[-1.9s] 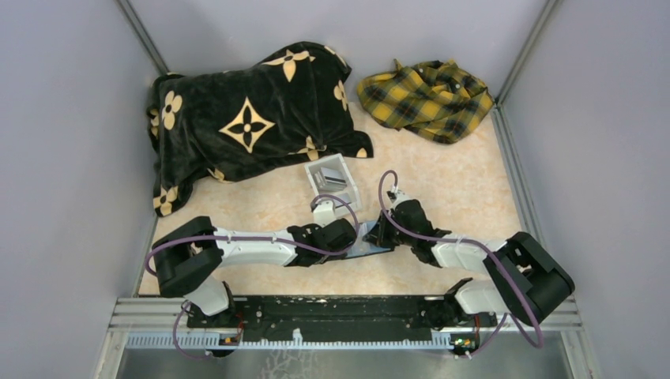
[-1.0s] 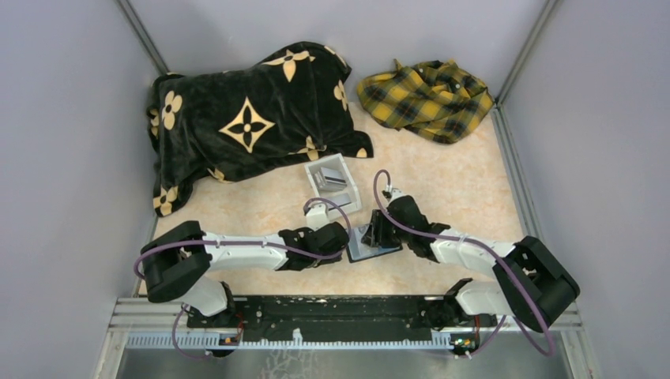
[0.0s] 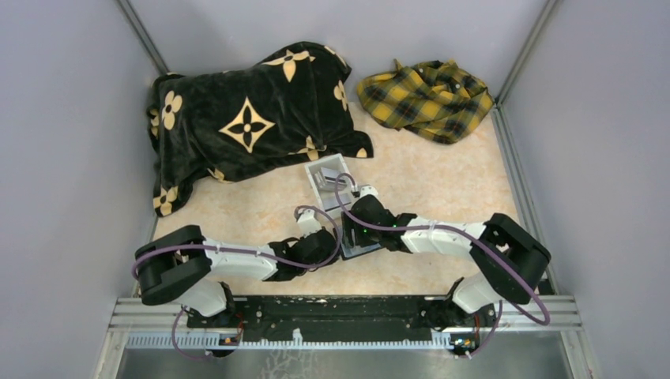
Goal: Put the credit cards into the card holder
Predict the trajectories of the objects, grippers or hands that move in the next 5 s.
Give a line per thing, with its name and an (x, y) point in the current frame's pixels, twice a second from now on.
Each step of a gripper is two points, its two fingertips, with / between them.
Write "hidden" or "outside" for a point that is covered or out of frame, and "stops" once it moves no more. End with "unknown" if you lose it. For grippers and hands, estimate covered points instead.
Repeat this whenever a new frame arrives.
robot's left gripper: (339, 252)/(340, 252) (339, 252)/(339, 252) (339, 252)/(339, 252) (339, 252)/(339, 252) (337, 254)/(337, 254) (326, 256)/(328, 255) (304, 246)/(319, 241) (295, 234)/(310, 229) stops
robot's right gripper: (344, 240)/(363, 236) (342, 242)/(362, 236) (343, 243)/(362, 237) (343, 242)/(360, 237) (342, 243)/(363, 237) (345, 243)/(367, 236) (328, 193)/(350, 188) (318, 183)/(337, 178) (318, 180)/(334, 175) (319, 178)/(329, 175) (319, 171)/(326, 170)

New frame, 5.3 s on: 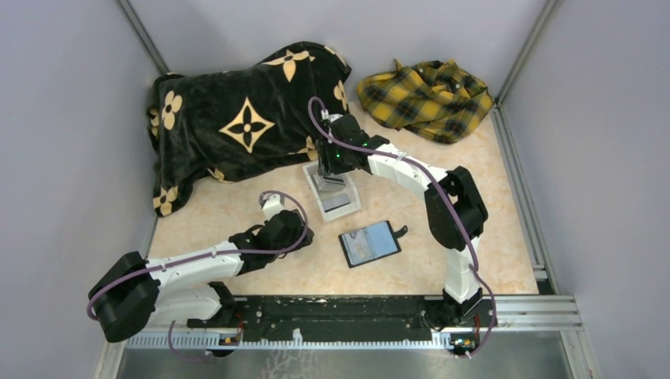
robot's left gripper: (298, 236)/(312, 231) (297, 235)/(310, 231) (300, 212)/(309, 208) (308, 204)/(317, 201) (308, 203)/(316, 199) (308, 201)/(316, 198) (308, 201)/(315, 197) (308, 201)/(315, 197) (307, 191)/(315, 188) (303, 179)/(312, 175) (300, 191)/(318, 187)
robot's right gripper: (318, 173)/(331, 170) (318, 179)/(333, 175) (319, 180)/(330, 178) (319, 180)/(325, 178) (317, 181)/(324, 179) (317, 180)/(322, 178) (316, 178)/(320, 177) (327, 169)/(328, 169) (338, 167)/(339, 166) (343, 156)/(344, 156) (360, 182)/(360, 182)

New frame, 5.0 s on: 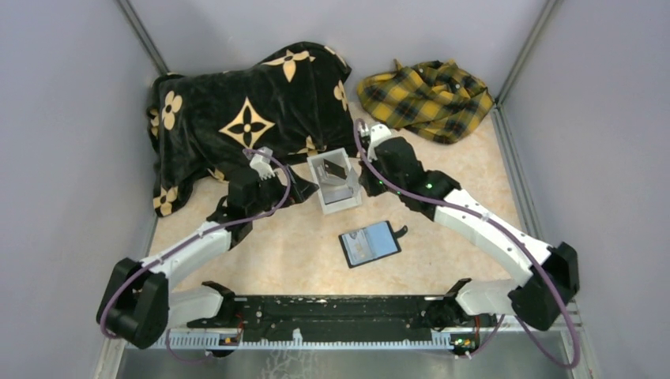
silver patterned credit card: hidden hidden (341, 237) (339, 238) (345, 241) (356, 247) (361, 245) stops
robot's left gripper: (299, 189)/(317, 185) (326, 211)/(337, 219) (333, 225)/(338, 232) (338, 234)/(338, 234) (339, 233)/(339, 233) (355, 244)/(355, 244) (362, 236)/(362, 236) (360, 239)/(360, 239) stops
robot's right gripper: (359, 179)/(360, 179) (352, 221)/(353, 221) (351, 227)/(351, 226) (352, 227)/(352, 227) (358, 222)/(363, 220) (391, 219)/(392, 219) (396, 227)/(396, 227) stops

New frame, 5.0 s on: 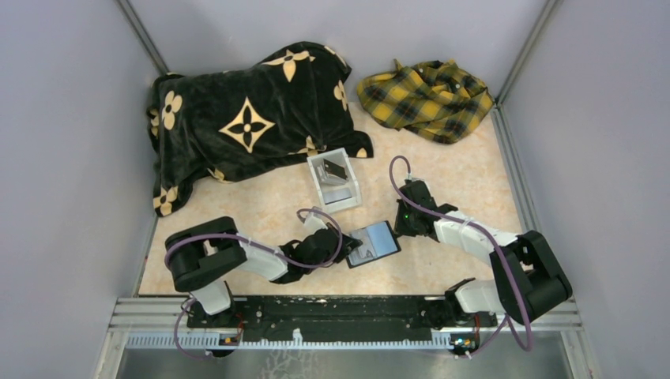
robot's left gripper: (361, 241)/(361, 241) (363, 241)/(363, 241) (363, 243)/(363, 243) (363, 243)/(363, 243) (364, 240)/(364, 240) (368, 239)/(368, 239) (367, 245)/(380, 241) (359, 250)/(376, 246) (359, 252)/(362, 251) (363, 251)/(363, 251) (367, 249)/(367, 249)

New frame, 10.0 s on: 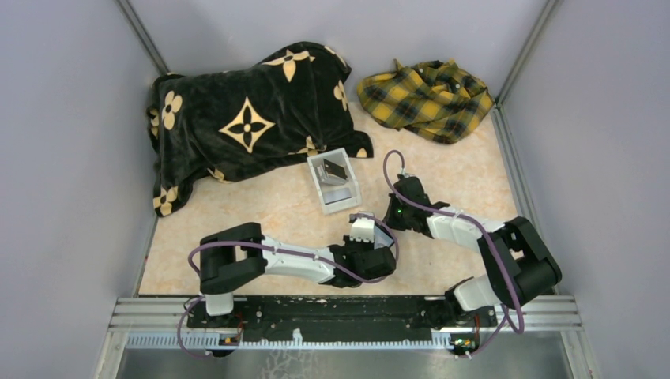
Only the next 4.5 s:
black card holder with blue sleeves: (367, 248) (367, 248) (367, 248) (367, 248) (367, 248) (367, 248) (367, 248) (367, 248) (361, 244) (356, 240)
robot's left gripper: (365, 247)/(365, 247) (367, 245)/(367, 245) (360, 242)/(374, 243) (354, 249)/(369, 247) (357, 247)/(372, 243) (361, 246)/(375, 242) (363, 244)/(377, 240) (364, 243)/(378, 239) (365, 242)/(380, 238) (360, 235)/(375, 231)

